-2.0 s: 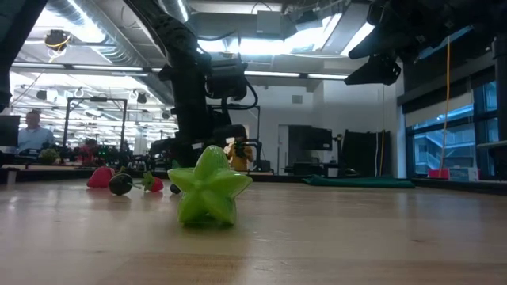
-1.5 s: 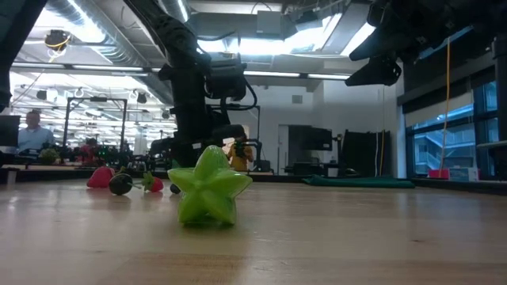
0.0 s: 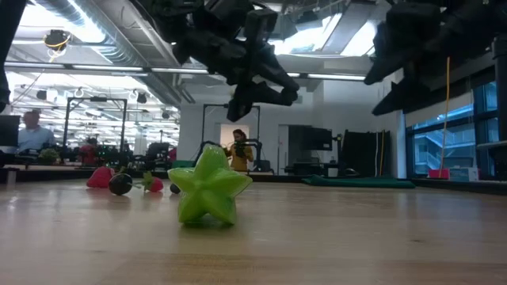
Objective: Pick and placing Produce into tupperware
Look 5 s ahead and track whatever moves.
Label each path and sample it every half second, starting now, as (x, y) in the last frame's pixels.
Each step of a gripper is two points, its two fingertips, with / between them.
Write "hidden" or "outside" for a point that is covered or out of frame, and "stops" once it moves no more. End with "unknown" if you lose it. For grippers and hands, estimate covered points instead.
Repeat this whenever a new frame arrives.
dark blackberry: (289, 94) (312, 119) (325, 142) (324, 159) (367, 183) (390, 193) stops
robot's left gripper: (293, 102)/(297, 90) (320, 124)/(324, 112) (333, 158)/(337, 149) (330, 170)/(336, 161) (328, 173)/(336, 159) (321, 103)/(323, 84) (248, 80)/(251, 69) (235, 87)/(237, 76) stops
robot's right gripper: (365, 84)/(373, 114) (378, 87)/(384, 120) (383, 89)/(392, 123) (383, 89)/(392, 123) (383, 89)/(392, 123) (403, 81)/(389, 115) (403, 90)/(380, 109) (390, 135)/(366, 143) (394, 157)/(367, 161) (380, 156)/(357, 156) (386, 164)/(365, 163)

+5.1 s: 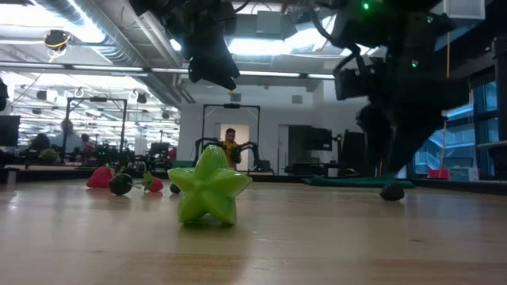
dark blackberry: (392, 192) (392, 192) (392, 192) (391, 192) (402, 187) (413, 181) hidden hidden hidden hidden hidden
robot's right gripper: (393, 172)/(371, 170) (396, 189)/(372, 184) (403, 194)/(381, 191) (402, 204)/(384, 200) (404, 211)/(388, 206) (400, 208)/(393, 206) (438, 170)/(433, 173) outside outside outside outside

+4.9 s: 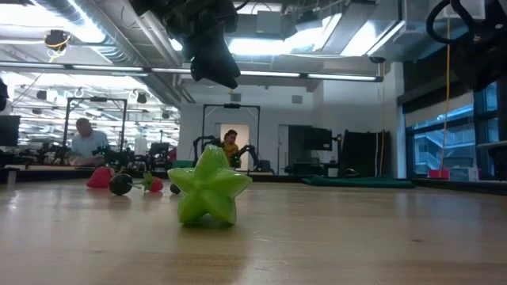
robot's left gripper: (237, 87)/(238, 76) (237, 86)/(239, 75) (241, 77)/(241, 64) (247, 59)/(246, 42) (245, 59)/(242, 38) (246, 61)/(240, 26) (221, 82)/(216, 53) (202, 138)/(188, 130) (184, 182)/(165, 185) (177, 190)/(162, 194) (177, 193)/(164, 196)
robot's right gripper: outside outside (370, 70)/(372, 83) (343, 72)/(347, 81) stops

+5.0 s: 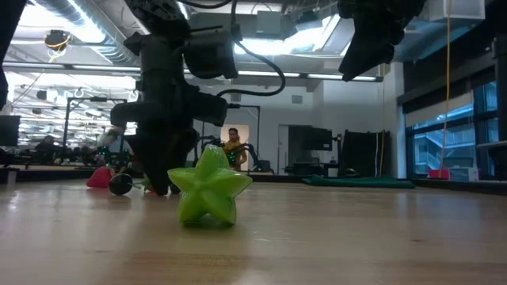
robot's left gripper: (177, 193)/(164, 196) (180, 194)/(167, 196) (182, 194)/(172, 196) (181, 194)/(174, 196) (178, 194)/(174, 195) (177, 194)/(174, 195) (242, 138)/(241, 137) (303, 114)/(304, 113) (345, 152)/(347, 151) (343, 171)/(346, 170) (343, 170)/(347, 169)
robot's right gripper: (341, 73)/(343, 81) (341, 73)/(343, 81) (340, 73)/(343, 81) (341, 73)/(343, 81) (341, 73)/(343, 81) (341, 73)/(343, 81) (342, 74)/(344, 82) (369, 74)/(373, 80) (373, 60)/(377, 69) stops

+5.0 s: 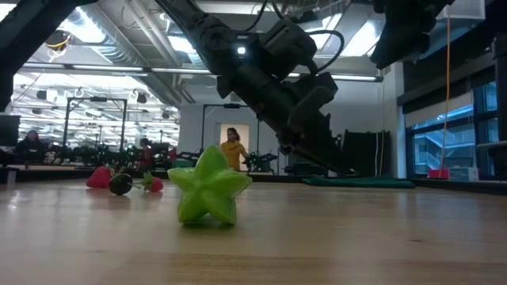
robot's left gripper: (343, 170)/(347, 169) (339, 153)/(345, 150) (240, 102)/(241, 100) (194, 105)/(193, 103) (148, 137)/(147, 137) stops
robot's right gripper: (373, 60)/(377, 69) (373, 61)/(377, 69) (358, 61)/(361, 71) (341, 102)/(335, 110) (348, 152)/(340, 154) (351, 193)/(335, 185) (346, 192)/(333, 190) (350, 204)/(341, 202) (351, 208)/(343, 205) (348, 207)/(345, 206) (369, 179)/(367, 180)

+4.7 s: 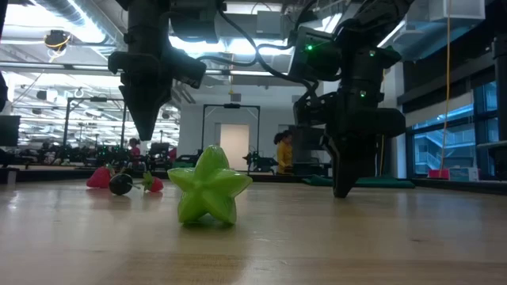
robot's left gripper: (148, 141)/(147, 140) (150, 141)/(148, 140) (155, 141)/(153, 140) (167, 140)/(166, 139) (167, 140)/(166, 139) (167, 140)/(167, 139) (171, 139)/(170, 139) (173, 139)/(171, 139) (169, 140)/(165, 137) (147, 172)/(153, 172) (161, 175)/(170, 173)
robot's right gripper: (347, 206)/(345, 205) (401, 139)/(401, 142) outside outside outside outside (460, 35)/(458, 50) (362, 63)/(365, 68) (355, 95)/(359, 96) (349, 94)/(352, 95) (346, 93)/(349, 94)

